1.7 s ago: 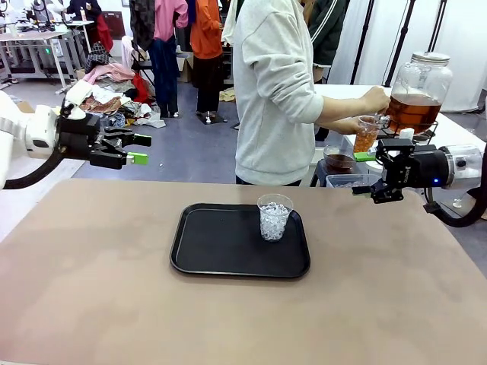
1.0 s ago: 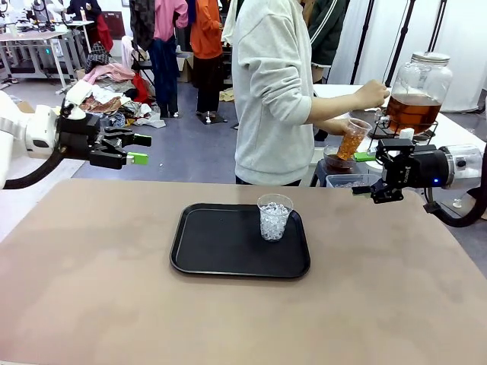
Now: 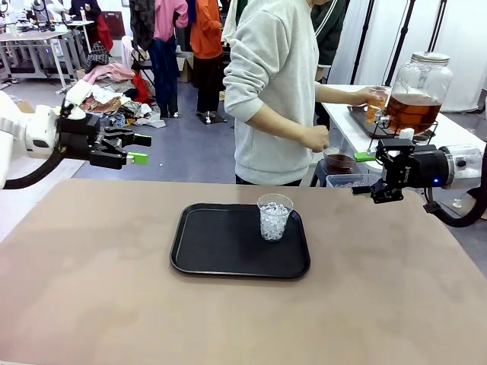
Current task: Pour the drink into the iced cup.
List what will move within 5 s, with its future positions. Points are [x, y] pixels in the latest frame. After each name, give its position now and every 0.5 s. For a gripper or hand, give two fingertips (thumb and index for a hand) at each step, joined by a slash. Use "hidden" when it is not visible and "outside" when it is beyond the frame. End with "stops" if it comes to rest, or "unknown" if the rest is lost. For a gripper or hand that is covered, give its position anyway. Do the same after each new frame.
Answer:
hand on the left: [327, 140]/[324, 147] [314, 147]/[310, 154] [299, 149]/[296, 157] [283, 149]/[279, 156] [253, 163]/[248, 168] [230, 171]/[226, 176] [220, 180]/[216, 185] [213, 184]/[209, 190] [206, 184]/[203, 190] [201, 183]/[197, 190] [199, 181]/[195, 189]
hand on the right: [377, 98]/[386, 94] [379, 106]/[390, 100] [376, 106]/[384, 97] [340, 124]/[348, 115] [326, 165]/[332, 163] [318, 183]/[323, 184] [306, 184]/[311, 186] [297, 175]/[302, 180] [294, 153]/[296, 164] [285, 156]/[281, 180] [280, 159]/[278, 184]

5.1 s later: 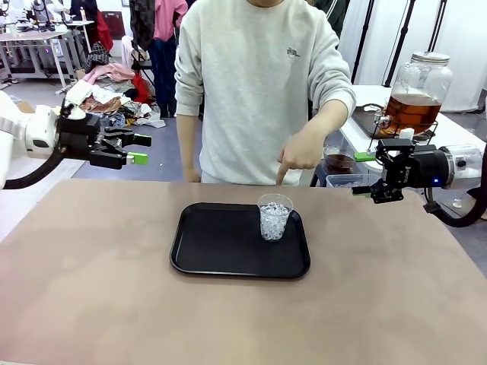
hand on the left: [199, 181]/[195, 189] [199, 181]/[195, 189] [208, 181]/[203, 188] stops
robot's right gripper: [352, 191]/[354, 158] [352, 191]/[354, 158] [352, 191]/[354, 159] [355, 192]/[359, 172] [355, 187]/[358, 183] [355, 188]/[358, 183] [346, 186]/[351, 191] [323, 194]/[328, 211] [319, 196]/[323, 214] [319, 196]/[323, 214] [310, 196]/[313, 217]

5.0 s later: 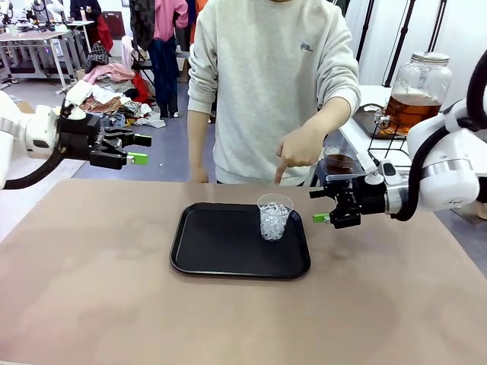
hand on the left: [207, 181]/[202, 188] [209, 181]/[205, 188] [211, 181]/[207, 188] [213, 181]/[208, 188] [214, 181]/[210, 188] stops
hand on the right: [278, 154]/[277, 184] [278, 156]/[276, 186] [288, 140]/[284, 162] [300, 148]/[298, 161] [307, 179]/[310, 183] [302, 184]/[306, 187] [301, 184]/[305, 188] [302, 184]/[306, 188] stops
robot's right gripper: [310, 196]/[313, 217] [303, 200]/[307, 220] [303, 200]/[307, 221] [298, 206]/[303, 226] [292, 205]/[297, 225] [287, 206]/[293, 225] [284, 207]/[290, 226] [279, 208]/[286, 226] [271, 210]/[278, 228] [267, 213]/[274, 230] [265, 212]/[271, 229]

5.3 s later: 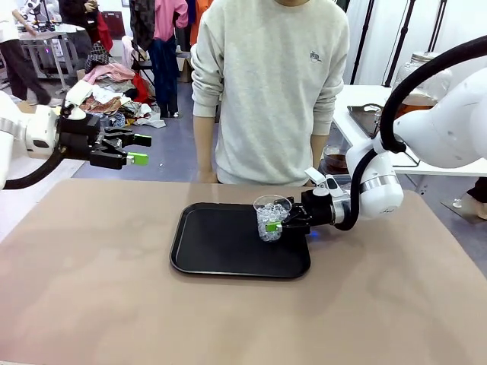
clear plastic cup with ice: [272, 217] [272, 215] [274, 198] [277, 175] [278, 169] stops
hand on the left: [217, 182]/[212, 189] [216, 182]/[212, 189] [216, 182]/[211, 189] [215, 182]/[210, 189] [214, 182]/[210, 189] [213, 182]/[208, 189] [208, 182]/[204, 189] [200, 182]/[196, 189] [196, 182]/[192, 190] stops
hand on the right: [305, 186]/[309, 190] [305, 185]/[309, 190] [306, 183]/[309, 188] [309, 173]/[312, 179] [301, 152]/[300, 156] [285, 131]/[274, 132] [272, 133]/[256, 138] [269, 143]/[258, 151] [267, 147]/[259, 157] stops
robot's right gripper: [262, 213]/[267, 226] [261, 214]/[266, 225] [265, 193]/[270, 204] [267, 168]/[273, 178] stops

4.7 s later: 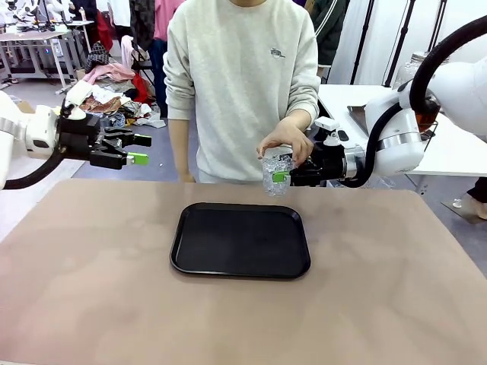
clear plastic cup with ice: [277, 170] [278, 170] [279, 170] [275, 167] [275, 161] [283, 149] [292, 137] [307, 131] [332, 135] [357, 140] [364, 140]
hand on the left: [195, 182]/[191, 190] [197, 182]/[193, 190] [199, 182]/[196, 189] [201, 182]/[197, 189] [201, 182]/[197, 189] [234, 164]/[230, 172] [266, 147]/[264, 155] [300, 133]/[299, 139] [335, 122]/[337, 126] [370, 111]/[374, 112] [380, 108]/[384, 109]
hand on the right: [267, 147]/[259, 157] [268, 147]/[259, 157] [269, 147]/[260, 157] [266, 143]/[257, 154] [264, 139]/[256, 149] [273, 127]/[268, 136] [283, 116]/[280, 123] [299, 113]/[300, 117] [326, 124]/[332, 123] [352, 135]/[364, 128] [360, 137]/[372, 128]
robot's right gripper: [267, 167]/[273, 176] [267, 167]/[273, 176] [268, 166]/[276, 177] [280, 163]/[290, 175] [304, 162]/[313, 174] [312, 166]/[321, 179] [315, 167]/[323, 182] stops

